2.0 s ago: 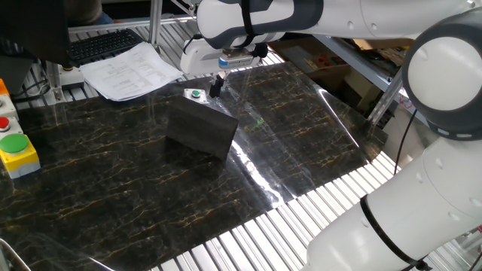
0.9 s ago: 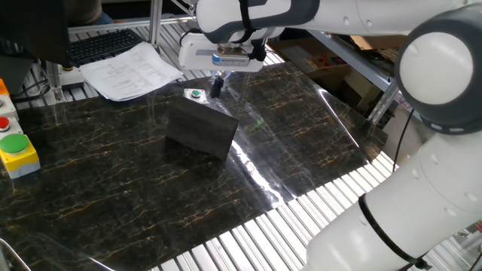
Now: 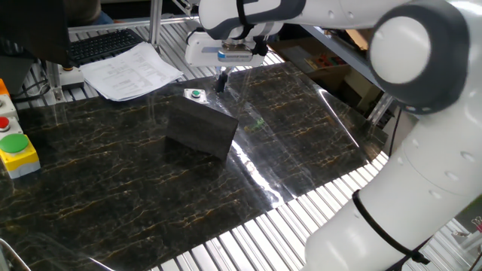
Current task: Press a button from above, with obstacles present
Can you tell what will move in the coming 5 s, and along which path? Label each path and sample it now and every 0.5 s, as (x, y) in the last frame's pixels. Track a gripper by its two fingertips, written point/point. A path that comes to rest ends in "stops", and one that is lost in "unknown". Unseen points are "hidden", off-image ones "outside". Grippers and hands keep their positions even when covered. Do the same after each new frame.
gripper: (219, 93)/(219, 93) (219, 86)/(219, 86) (221, 79)/(221, 79) (221, 79)/(221, 79) (221, 79)/(221, 79) (221, 80)/(221, 80) (219, 81)/(219, 81) (216, 82)/(216, 82) (214, 85)/(214, 85) (207, 89)/(207, 89) (206, 91)/(206, 91)

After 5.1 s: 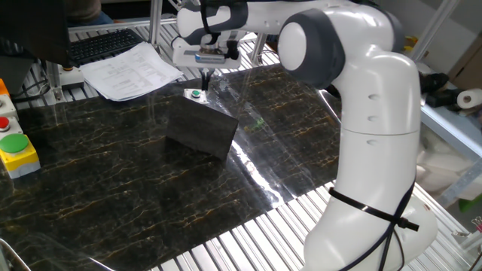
gripper: (204, 90)/(204, 90) (202, 90)/(202, 90) (202, 90)/(202, 90) (202, 90)/(202, 90) (202, 90)/(202, 90) (215, 90)/(190, 90) (219, 88)/(194, 90) (221, 87)/(196, 90) (222, 87)/(198, 91) stops

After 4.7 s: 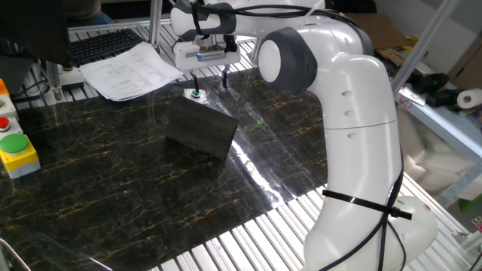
gripper: (223, 88)/(199, 93) (222, 90)/(198, 94) (221, 90)/(197, 94) (221, 90)/(197, 94) (222, 90)/(198, 94) (225, 85)/(201, 89) (227, 79)/(202, 83) (227, 77)/(202, 81) (227, 77)/(202, 81) (227, 77)/(202, 81) (214, 78)/(214, 78)

